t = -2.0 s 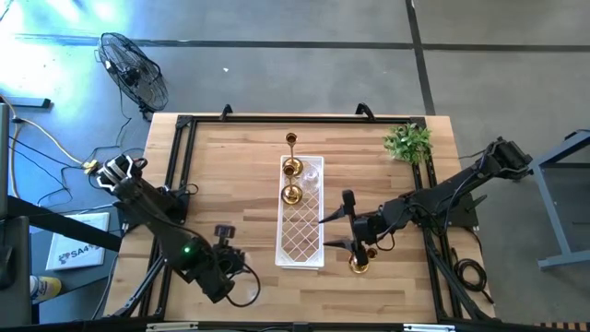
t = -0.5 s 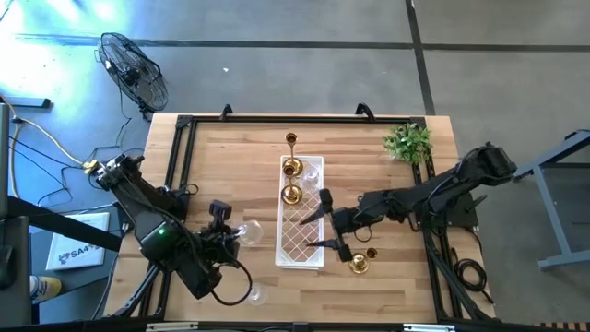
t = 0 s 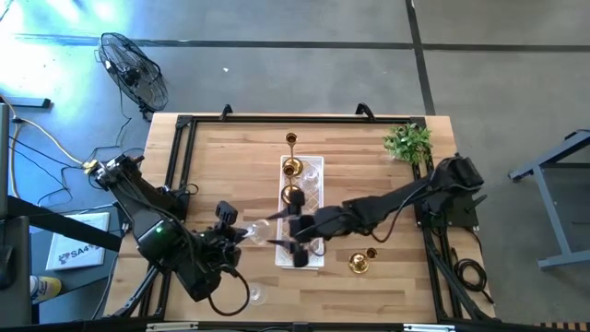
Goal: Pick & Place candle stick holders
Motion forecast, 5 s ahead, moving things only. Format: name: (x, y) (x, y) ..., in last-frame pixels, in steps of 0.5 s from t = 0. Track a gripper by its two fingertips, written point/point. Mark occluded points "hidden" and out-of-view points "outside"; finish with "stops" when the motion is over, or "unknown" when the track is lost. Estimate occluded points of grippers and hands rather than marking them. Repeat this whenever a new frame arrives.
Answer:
clear glass candle holder: (256, 232) (256, 231) (256, 231) (256, 234) (261, 226) (263, 227) (263, 227) (264, 228) (266, 226) (283, 235) (313, 223)
robot's left gripper: (247, 232)/(247, 233) (248, 231)/(248, 232) (249, 231)/(249, 232) (252, 235)/(252, 236) (260, 228)/(260, 229) (260, 230)/(260, 231) (260, 231)/(260, 231) (262, 227)/(258, 236) (259, 212)/(258, 221) (253, 222)/(253, 232) (251, 220)/(250, 231)
robot's right gripper: (268, 240)/(268, 220) (261, 241)/(261, 220) (256, 238)/(256, 217) (253, 240)/(253, 220) (255, 241)/(254, 220) (255, 239)/(255, 221) (255, 233)/(255, 223) (256, 233)/(256, 224) (258, 229)/(258, 220) (272, 234)/(272, 224) (309, 220)/(311, 211)

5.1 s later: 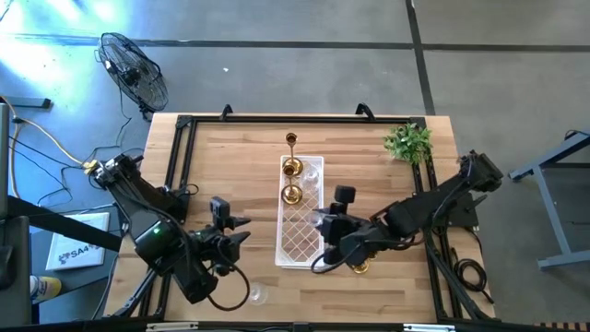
clear glass candle holder: (319, 219) (339, 221) (360, 223) (356, 227) (329, 225) (315, 220) (311, 216) (308, 212) stops
robot's left gripper: (250, 220)/(250, 231) (251, 214)/(251, 225) (276, 218)/(272, 229) (279, 220)/(273, 230) (275, 229)/(268, 239) (267, 248)/(258, 257) (262, 258)/(252, 266) stops
robot's right gripper: (312, 220)/(314, 211) (318, 234)/(319, 223) (364, 208)/(367, 198) (341, 234)/(341, 224) (323, 224)/(321, 215) (304, 228)/(302, 220) (304, 225)/(301, 217) (301, 222)/(298, 214) (299, 218)/(296, 210) stops

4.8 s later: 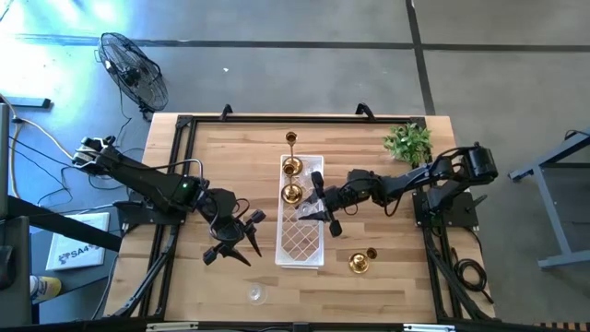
robot's right gripper: (298, 217)/(295, 209) (298, 217)/(296, 210) (298, 218)/(296, 210) (299, 220)/(295, 208) (299, 218)/(295, 206) (300, 220)/(295, 207) (313, 228)/(307, 214) (330, 248)/(322, 234) (345, 221)/(342, 206) (359, 209)/(360, 194) (370, 198)/(374, 187)

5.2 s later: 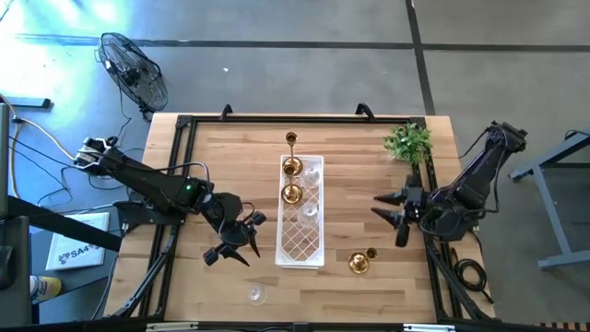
brass candlestick holder: (362, 260) (362, 260) (362, 260) (362, 260) (362, 260) (362, 260) (361, 259) (356, 255) (350, 255) (348, 254) (351, 258)
robot's right gripper: (371, 208)/(373, 199) (376, 236)/(375, 228) (384, 237)/(385, 230) (380, 254)/(382, 248) (376, 259)/(381, 247) (370, 267)/(373, 252) (355, 267)/(358, 252) (355, 259)/(355, 257) (348, 255)/(349, 255) (345, 254)/(345, 254) (348, 262)/(348, 262)

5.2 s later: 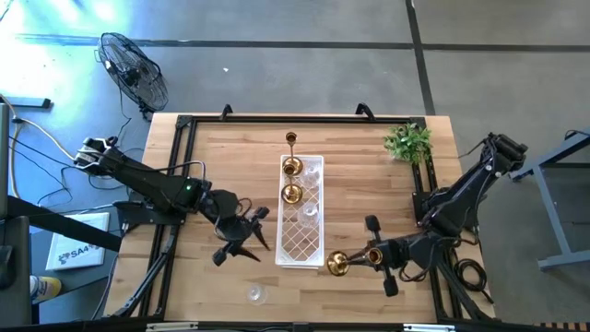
brass candlestick holder: (352, 260) (330, 253) (319, 250) (317, 248) (315, 245) (314, 244) (313, 243) (314, 243) (314, 242) (313, 242) (309, 242)
robot's left gripper: (270, 252)/(261, 261) (279, 247)/(270, 259) (302, 241)/(296, 253) (317, 241)/(312, 252) (322, 239)/(318, 251) (323, 239)/(319, 251) (325, 234)/(321, 246) (329, 236)/(326, 248) (328, 239)/(328, 240) (328, 239)/(328, 239) (323, 240)/(323, 240)
robot's right gripper: (347, 262)/(347, 262) (326, 257)/(326, 257) (310, 246)/(310, 245) (310, 247)/(310, 246) (310, 247)/(310, 247) (310, 246)/(310, 246) (309, 244)/(309, 244) (310, 245)/(310, 245) (310, 244)/(310, 244) (311, 250)/(308, 241) (314, 259)/(309, 242)

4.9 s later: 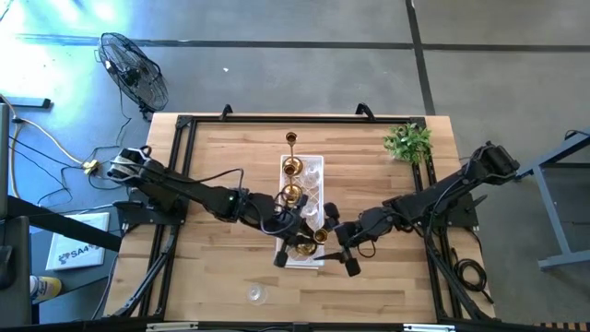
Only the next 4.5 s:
brass candlestick holder: (312, 243) (301, 241) (293, 238) (292, 238) (291, 231) (290, 231) stops
robot's left gripper: (324, 240)/(324, 240) (308, 244)/(308, 245) (304, 240)/(304, 240) (300, 237)/(299, 238) (299, 229)/(299, 230) (299, 231)/(299, 231) (299, 229)/(298, 232) (300, 226)/(299, 229) (300, 226)/(299, 229) (301, 222)/(296, 234)

